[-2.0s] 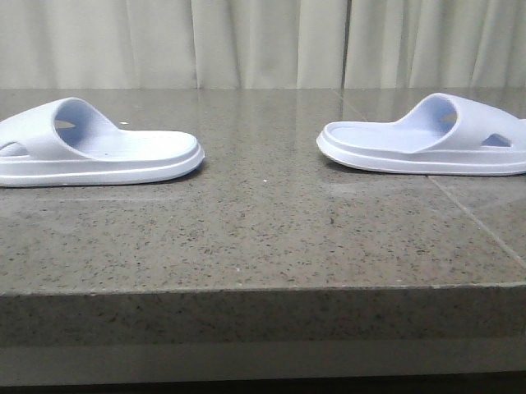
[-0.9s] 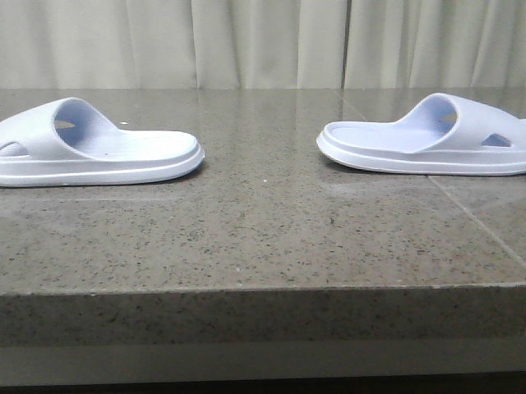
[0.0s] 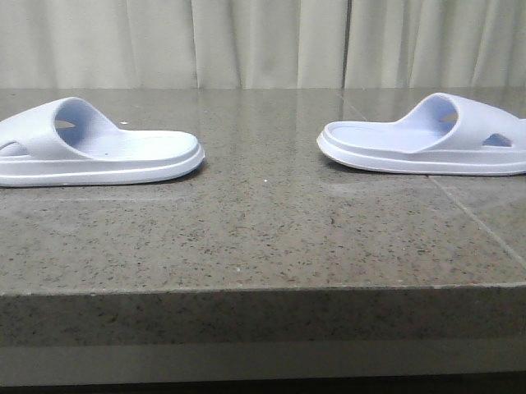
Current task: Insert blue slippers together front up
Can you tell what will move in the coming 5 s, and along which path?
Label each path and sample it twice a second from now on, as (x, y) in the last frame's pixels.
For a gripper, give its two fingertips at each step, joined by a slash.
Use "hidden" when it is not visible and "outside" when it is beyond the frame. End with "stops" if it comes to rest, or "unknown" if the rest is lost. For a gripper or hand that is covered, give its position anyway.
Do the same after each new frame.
pale blue slipper: (90, 149) (90, 149) (90, 149) (90, 149) (90, 149) (90, 149) (91, 149) (96, 141) (102, 133) (109, 127) (123, 130)
robot's left gripper: outside outside outside outside outside outside outside outside/(19, 154) (18, 162)/(23, 158) (5, 73)/(9, 68) (52, 90)/(56, 86)

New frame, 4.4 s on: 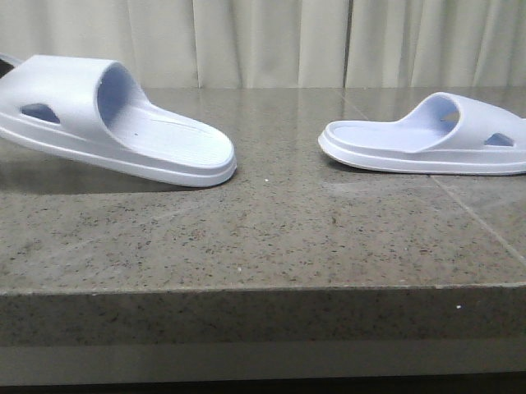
pale blue slipper: (107, 126) (120, 129) (133, 132) (146, 135) (146, 135) (160, 138) (193, 147) (216, 154) (205, 155) (193, 156) (195, 156)
pale blue slipper: (434, 141) (434, 141) (434, 141) (434, 141) (429, 141) (437, 131) (464, 106) (467, 89) (378, 106) (289, 124) (264, 129)
robot's left gripper: (7, 87)/(11, 83) (44, 90)/(48, 86) (52, 90)/(57, 86) (52, 90)/(57, 86) (52, 90)/(57, 86) (52, 90)/(57, 86) (91, 96)/(95, 92) (122, 144)/(126, 140) (121, 146)/(126, 142) (107, 151)/(111, 147) (106, 151)/(111, 147)
robot's right gripper: outside outside outside outside (522, 141)/outside (506, 154)/(514, 161) outside outside (456, 69)/(463, 77) (328, 135)/(335, 143) (327, 137)/(334, 144)

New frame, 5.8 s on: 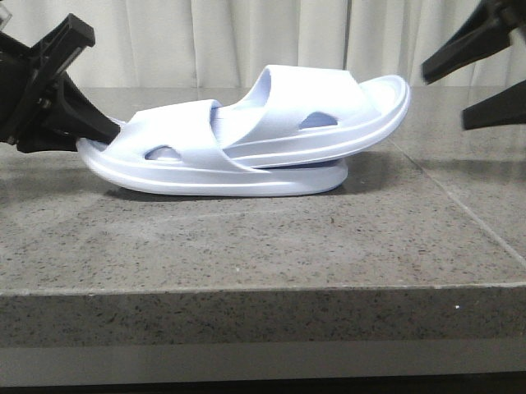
pale blue slipper: (210, 157) (215, 158) (220, 160) (224, 162) stops
pale blue slipper: (286, 124) (290, 125) (295, 126) (299, 126) stops
robot's left gripper: (121, 148)/(125, 144) (132, 150)/(136, 145) (122, 161)/(146, 141) (21, 91)/(67, 77) outside outside outside outside outside outside outside
robot's right gripper: (421, 88)/(452, 126) outside/(500, 27) outside outside outside outside outside outside outside stops

